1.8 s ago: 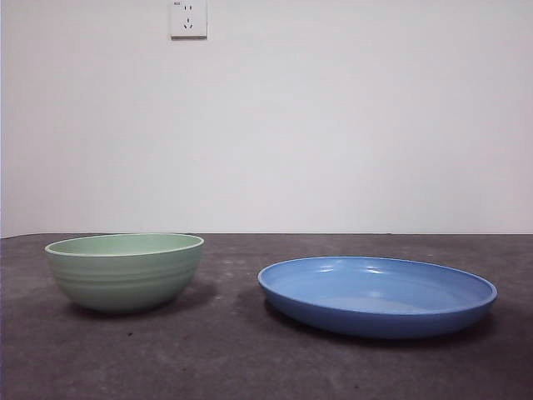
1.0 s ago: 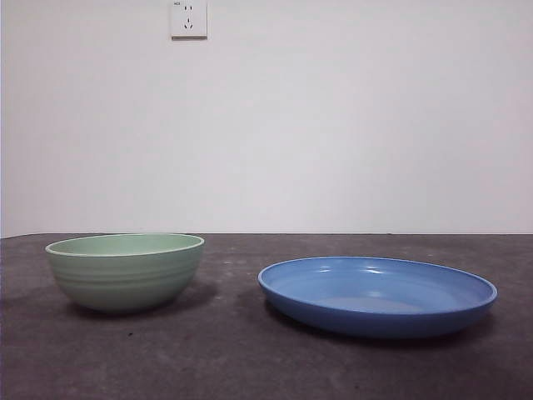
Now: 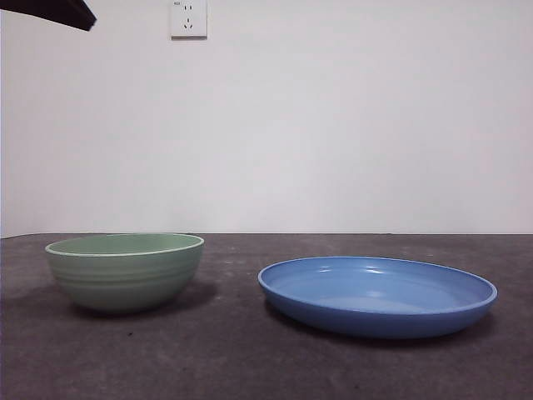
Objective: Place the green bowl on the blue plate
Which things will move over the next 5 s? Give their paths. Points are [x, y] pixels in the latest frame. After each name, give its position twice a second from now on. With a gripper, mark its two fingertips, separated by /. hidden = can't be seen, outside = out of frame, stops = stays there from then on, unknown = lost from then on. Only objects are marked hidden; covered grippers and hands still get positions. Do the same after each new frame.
green bowl: [124, 273] [124, 273] [124, 273] [124, 273] [124, 273] [124, 273] [124, 273] [124, 273] [123, 269] [150, 243] [243, 212]
left gripper: [91, 27]/[94, 22] [98, 27]/[103, 21] [66, 68]/[69, 64] [23, 94]/[89, 51] [5, 146]/[89, 115] [8, 212]/[95, 193] [29, 254]/[110, 239] [54, 259]/[96, 254] [64, 258]/[76, 257] [93, 231]/[99, 230] [182, 201]/[189, 199]

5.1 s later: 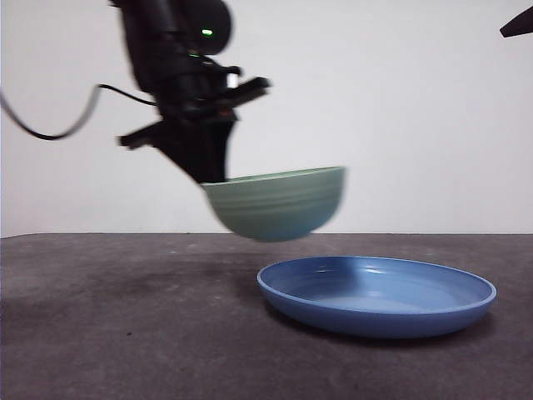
green bowl: [275, 203] [363, 245] [363, 264] [367, 268] stops
left gripper: [212, 193]/[219, 191] [296, 232]/[302, 230] [293, 244]/[302, 242] [261, 212]/[316, 202] outside outside outside outside outside outside outside
right gripper: [501, 31]/[503, 35] [501, 31]/[503, 35] [501, 31]/[503, 35] [501, 31]/[503, 35] [501, 31]/[503, 35] [501, 31]/[503, 35] [501, 32]/[504, 36] [504, 35]/[506, 40] [467, 41]/[518, 100] [452, 120]/[520, 185] [453, 199]/[507, 239]

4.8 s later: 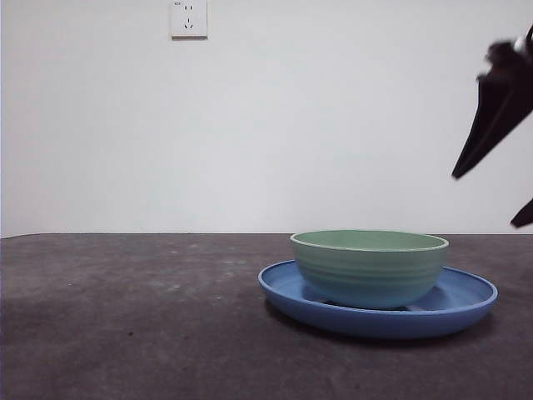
green bowl: [369, 269] [369, 269] [369, 269] [366, 263] [276, 244] [241, 255] [245, 269] stops
blue plate: [377, 298] [377, 298] [377, 297] [378, 293] [283, 276] [246, 285] [249, 299] stops
right gripper: [454, 177]/[513, 224] [452, 227]/[500, 256] [450, 275]/[486, 287] [455, 282]/[467, 281] [367, 263]/[378, 261] [332, 274]/[343, 271] [329, 225]/[366, 245] [380, 64]/[449, 119] outside outside outside

